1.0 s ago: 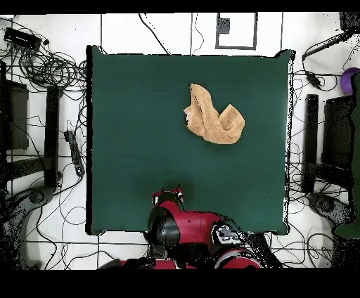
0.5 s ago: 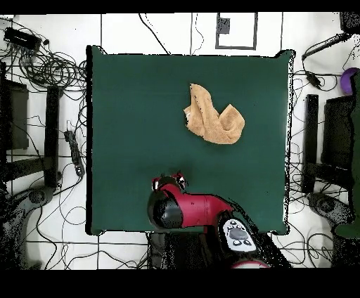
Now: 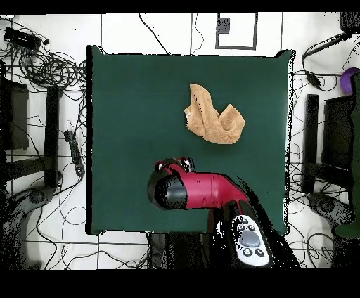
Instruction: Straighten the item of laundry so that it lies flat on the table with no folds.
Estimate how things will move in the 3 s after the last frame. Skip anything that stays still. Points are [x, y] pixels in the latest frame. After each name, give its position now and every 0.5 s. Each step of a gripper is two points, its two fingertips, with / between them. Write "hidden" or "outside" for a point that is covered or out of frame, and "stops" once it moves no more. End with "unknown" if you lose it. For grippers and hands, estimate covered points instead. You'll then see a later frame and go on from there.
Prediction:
gripper: [171, 161]/[183, 159] [180, 154]/[192, 152] [185, 155]/[196, 153] [194, 155]/[206, 153] [204, 136]/[217, 134] [198, 127]/[211, 126] [187, 132]/[198, 130]

